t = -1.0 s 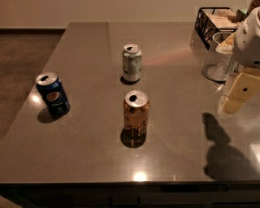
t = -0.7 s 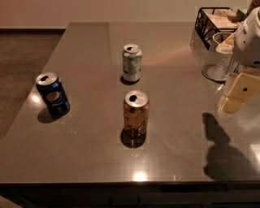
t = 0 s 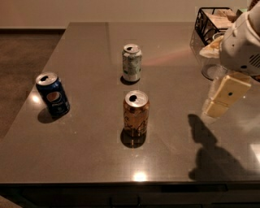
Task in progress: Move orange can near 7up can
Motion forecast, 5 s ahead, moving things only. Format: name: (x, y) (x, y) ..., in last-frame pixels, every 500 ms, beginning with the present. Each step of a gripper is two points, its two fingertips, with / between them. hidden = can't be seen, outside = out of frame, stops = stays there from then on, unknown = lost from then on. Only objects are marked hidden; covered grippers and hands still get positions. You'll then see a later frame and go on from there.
orange soda can: (136, 114) (136, 114) (136, 114) (136, 114) (136, 114) (136, 112) (136, 107) (135, 99) (135, 88) (137, 82) (140, 80)
robot gripper: (206, 120)/(200, 53) (180, 125)/(179, 60) (157, 128)/(162, 66) (146, 130)/(155, 70) (136, 132)/(148, 74) (132, 123)/(140, 86) (131, 113)/(137, 87) (130, 104)/(137, 79) (129, 92)/(137, 68) (131, 85)/(139, 64) (134, 81)/(142, 63)

